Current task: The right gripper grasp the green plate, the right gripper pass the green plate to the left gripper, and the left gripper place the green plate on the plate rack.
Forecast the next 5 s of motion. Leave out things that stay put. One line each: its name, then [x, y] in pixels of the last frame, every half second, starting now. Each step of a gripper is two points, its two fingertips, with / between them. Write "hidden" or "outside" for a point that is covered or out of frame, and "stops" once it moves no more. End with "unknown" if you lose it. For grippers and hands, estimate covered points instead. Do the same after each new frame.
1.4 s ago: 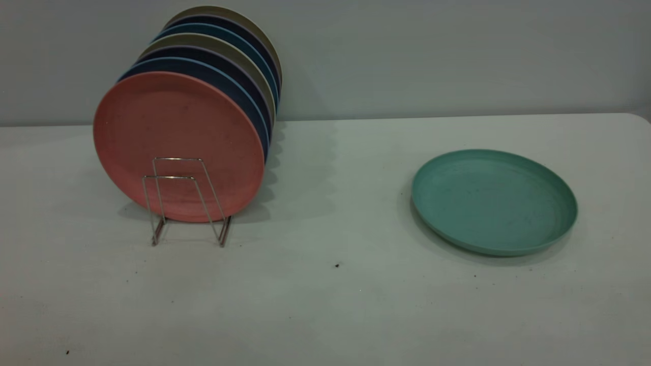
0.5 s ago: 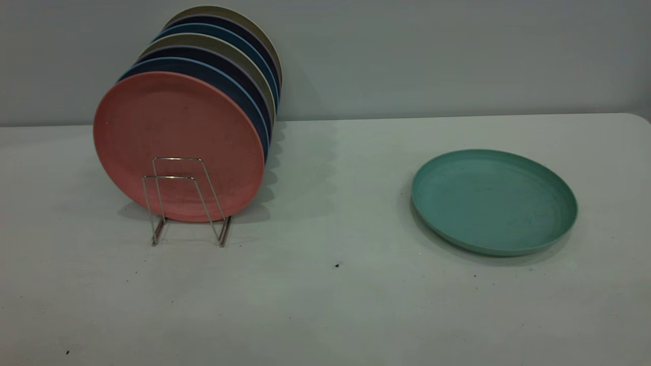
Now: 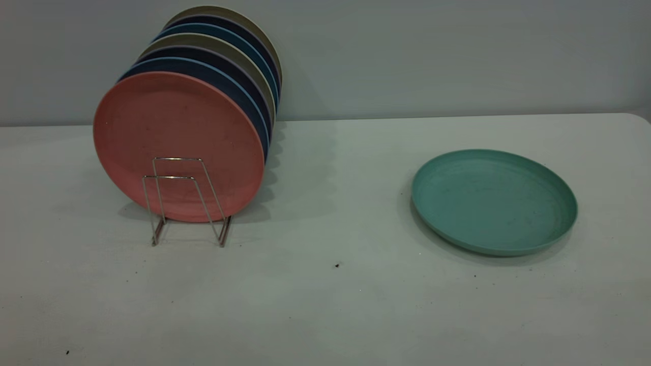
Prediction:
green plate: [494, 201] [494, 201] [494, 201] [494, 201] [494, 201] [493, 202] [486, 203] [479, 204] [452, 183] [415, 180] [402, 166]
robot's left gripper: outside outside outside outside/[43, 50] [198, 110]/[233, 96] [288, 172]/[321, 162] [289, 173]/[322, 162] [290, 173]/[323, 163] [304, 172]/[338, 158] [321, 170]/[355, 160] [329, 158]/[334, 156]
robot's right gripper: outside outside outside [605, 122]/outside [558, 161]/[597, 170] [571, 195]/[603, 208] [552, 199]/[579, 212] [541, 208]/[544, 210] [513, 176]/[513, 177] [472, 170]/[473, 171] [468, 161]/[468, 162]

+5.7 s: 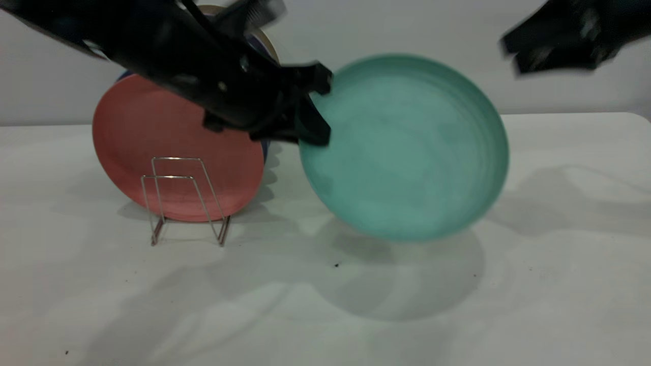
green plate: [404, 147] [242, 72] [103, 62] [98, 73] [124, 78] [141, 89] [150, 111] [158, 135] [162, 142] [165, 150] [166, 153]
robot's left gripper: [321, 135]/[324, 135] [170, 18]/[172, 18] outside outside outside [132, 12]/[131, 15] [137, 27]/[137, 30] [149, 58]/[148, 63] [146, 42]/[147, 70] [149, 52]/[152, 81] [147, 51]/[153, 82]
robot's right gripper: [510, 41]/[520, 61] outside outside outside outside outside outside outside outside outside outside

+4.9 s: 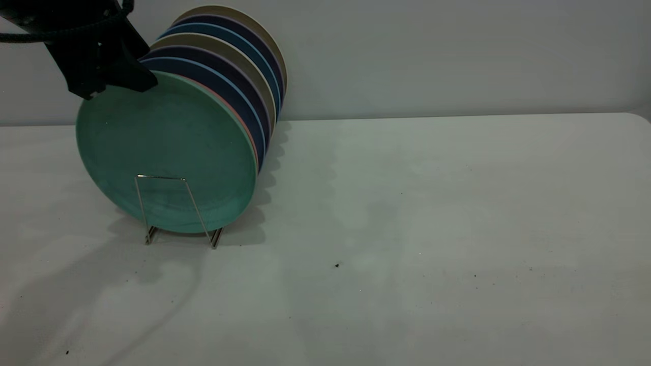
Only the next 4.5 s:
green plate: [167, 151] [165, 157] [163, 162] stops
robot's left gripper: [147, 51]/[153, 82] [130, 55]/[140, 86] [79, 20]/[91, 51] outside outside outside outside outside outside unknown

